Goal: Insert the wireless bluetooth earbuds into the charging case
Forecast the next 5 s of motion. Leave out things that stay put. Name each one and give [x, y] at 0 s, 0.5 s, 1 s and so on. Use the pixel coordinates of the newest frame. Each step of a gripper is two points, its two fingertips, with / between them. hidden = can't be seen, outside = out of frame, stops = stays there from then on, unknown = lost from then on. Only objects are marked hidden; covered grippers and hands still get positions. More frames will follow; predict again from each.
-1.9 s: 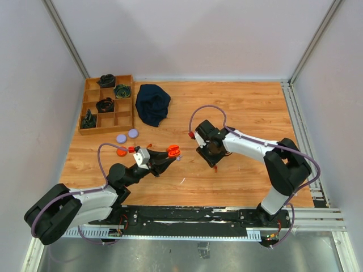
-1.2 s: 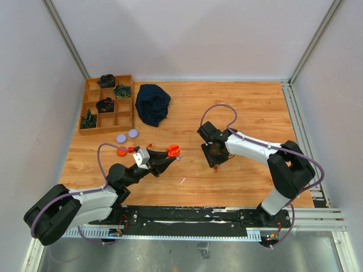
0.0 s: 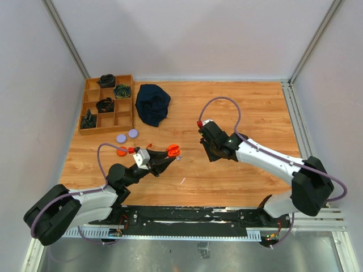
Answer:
orange charging case: [174, 151] [175, 148] [176, 146] [176, 146] [175, 146] [176, 147] [177, 147] [177, 147] [178, 147] [179, 148] [182, 150]
robot's left gripper: [173, 153]/[176, 157] [175, 149]/[177, 153] [177, 147]/[179, 151] [178, 148]/[180, 152] [178, 148]/[180, 152] [179, 148]/[181, 152] [180, 149]/[181, 153] [180, 149]/[181, 153] [180, 149]/[182, 153] [181, 150]/[183, 154] [183, 154]/[184, 157]
robot's right gripper: [210, 156]/[213, 155] [197, 145]/[200, 142] [181, 142]/[184, 139] [174, 145]/[177, 141] [174, 146]/[177, 143] [174, 147]/[177, 143] [174, 146]/[177, 142] [174, 145]/[177, 141] [176, 146]/[178, 143] [176, 149]/[182, 142] [181, 155]/[190, 137]

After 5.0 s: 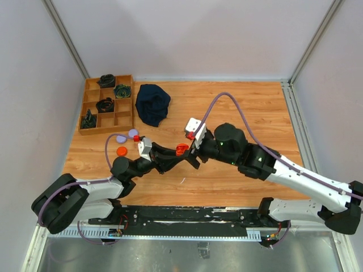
orange charging case: [182, 150] [185, 154] [186, 155] [190, 163] [195, 173] [198, 181] [193, 181] [189, 179] stops
orange earbud: [183, 150] [187, 155] [188, 156] hidden hidden hidden hidden hidden hidden hidden hidden
robot's left gripper: [183, 153]/[184, 157] [186, 157]/[187, 161] [186, 158]/[187, 162] [189, 157]/[190, 160] [192, 177]/[194, 177] [197, 186]/[200, 185] [186, 181]/[196, 178] [158, 168]/[175, 164] [128, 149]/[145, 142] [113, 155]/[129, 146] [115, 155]/[128, 147]
robot's right gripper: [180, 155]/[189, 137] [187, 164]/[190, 141] [186, 171]/[186, 150] [191, 172]/[193, 150] [209, 160]/[222, 143] [220, 159]/[236, 143] [221, 159]/[236, 143] [221, 159]/[237, 143] [220, 160]/[236, 144] [219, 162]/[234, 145] [219, 163]/[234, 146]

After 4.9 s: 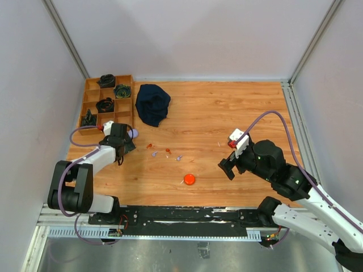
orange charging case: hidden hidden [131, 150] [153, 149] [168, 148] [180, 145] [185, 142] [187, 141] [191, 140] [198, 144] [206, 150]
robot's left gripper: [114, 155]/[128, 147] [118, 152]/[127, 147] [127, 151]/[135, 146] [151, 149]/[157, 143] [169, 148]/[173, 142] [181, 146]/[184, 138] [185, 145]/[188, 137] [186, 143]/[188, 135] [185, 145]/[189, 133] [176, 138]/[186, 136] [186, 144]/[193, 162]
robot's right gripper: [219, 163]/[234, 146] [219, 163]/[234, 146] [215, 164]/[229, 147] [205, 164]/[217, 149] [194, 158]/[206, 145] [185, 153]/[197, 143] [184, 147]/[195, 140] [185, 144]/[190, 141] [188, 143]/[192, 141] [203, 140]/[206, 137] [208, 155]/[209, 150]

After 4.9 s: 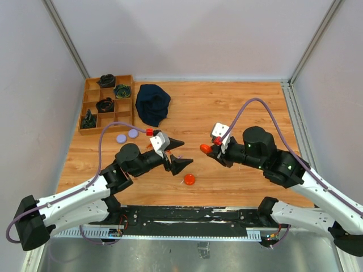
orange charging case: [206, 149] [203, 157] [203, 161] [203, 160] [199, 160] [197, 158] [198, 156] [197, 154] stops
robot's left gripper: [184, 144]/[193, 160] [198, 151]/[199, 168] [202, 159]/[201, 168] [202, 161]/[202, 167] [197, 160]/[198, 165] [194, 156]/[195, 161] [196, 155]/[197, 160] [196, 154]/[197, 159] stops
robot's right gripper: [207, 153]/[209, 148] [206, 163]/[207, 158] [205, 165]/[206, 160] [206, 166]/[206, 161] [207, 164]/[209, 154] [201, 165]/[202, 155] [198, 161]/[199, 154] [198, 159]/[198, 154] [197, 157]/[197, 151] stops

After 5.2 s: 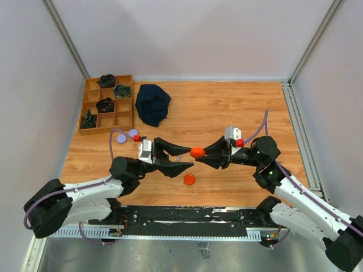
orange charging case: [197, 152] [196, 153] [197, 153] [197, 152] [197, 151] [199, 152] [202, 153] [204, 154] stops
robot's left gripper: [192, 150]/[193, 163] [192, 145]/[196, 161] [192, 141]/[198, 155] [193, 138]/[199, 152] [189, 135]/[197, 148] [182, 133]/[194, 146] [164, 139]/[182, 142] [162, 142]/[180, 139] [163, 147]/[175, 144] [164, 151]/[171, 149] [166, 150]/[170, 149]
robot's right gripper: [196, 157]/[196, 152] [195, 158]/[196, 153] [195, 159]/[196, 154] [196, 158]/[196, 153] [196, 159]/[197, 154] [197, 157]/[199, 152] [201, 160]/[202, 156] [203, 162]/[205, 158] stops

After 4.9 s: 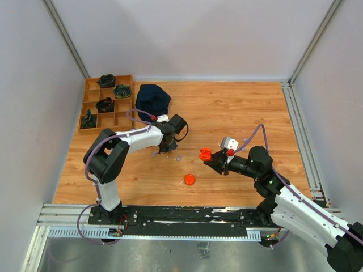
orange charging case: [205, 155] [205, 155] [203, 150] [202, 147] stops
orange earbud: hidden [169, 151] hidden hidden [195, 142] [199, 143] hidden [200, 145] hidden hidden hidden
robot's left gripper: [166, 150]/[170, 149] [165, 150]/[168, 149] [176, 142]/[179, 141] [183, 134]/[186, 133] [190, 135]/[193, 135] [197, 139]/[200, 138] [194, 139]/[198, 138] [195, 139]/[199, 139] [196, 141]/[200, 141] [191, 142]/[203, 141] [189, 141]/[200, 140]
robot's right gripper: [204, 161]/[206, 157] [204, 161]/[206, 157] [202, 157]/[204, 153] [200, 153]/[202, 148] stops

